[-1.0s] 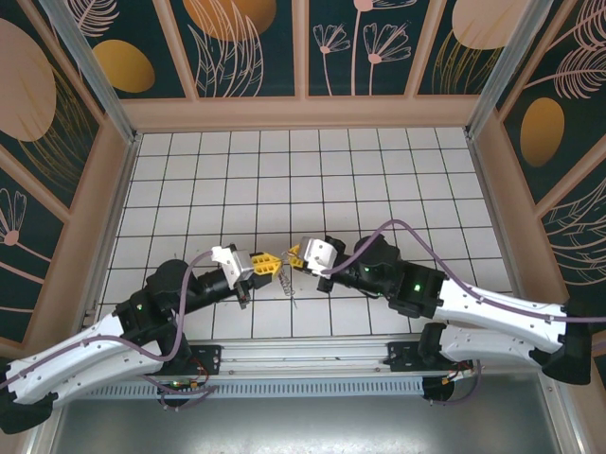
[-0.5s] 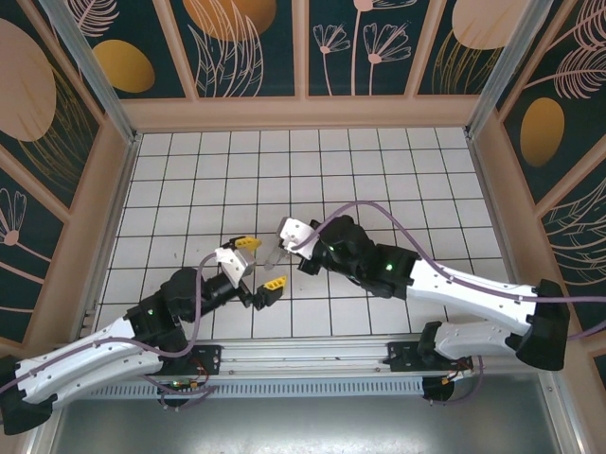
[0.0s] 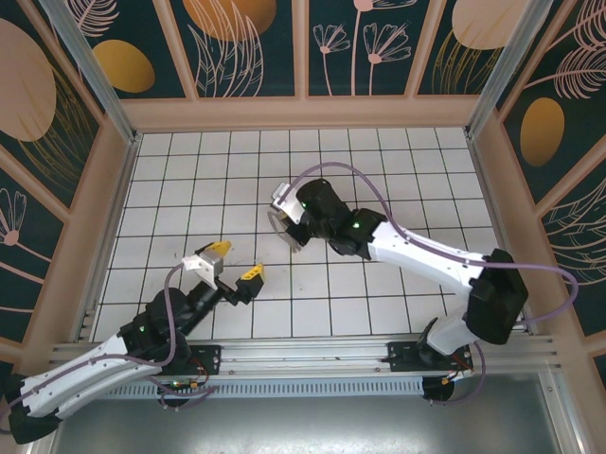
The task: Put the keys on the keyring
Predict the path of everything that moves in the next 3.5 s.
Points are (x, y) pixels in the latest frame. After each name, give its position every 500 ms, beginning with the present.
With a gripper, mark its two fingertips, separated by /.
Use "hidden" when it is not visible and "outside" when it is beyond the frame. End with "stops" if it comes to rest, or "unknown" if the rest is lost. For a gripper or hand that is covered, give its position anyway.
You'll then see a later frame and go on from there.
metal keyring holder with keys: (285, 230) (283, 220) (296, 244) (311, 250) stops
robot's left gripper: (232, 245)/(261, 264) (231, 249)/(261, 267) (243, 250)/(272, 269) (247, 246)/(276, 266) (241, 225)/(276, 238) (193, 197)/(228, 194) (153, 204)/(188, 193) (155, 216)/(189, 207)
robot's right gripper: (287, 215)/(287, 215) (285, 207)/(285, 207) (309, 260)/(309, 260) (320, 276)/(326, 273) (308, 246)/(336, 230) (381, 200)/(415, 194) (397, 213)/(429, 212) (403, 206)/(435, 207)

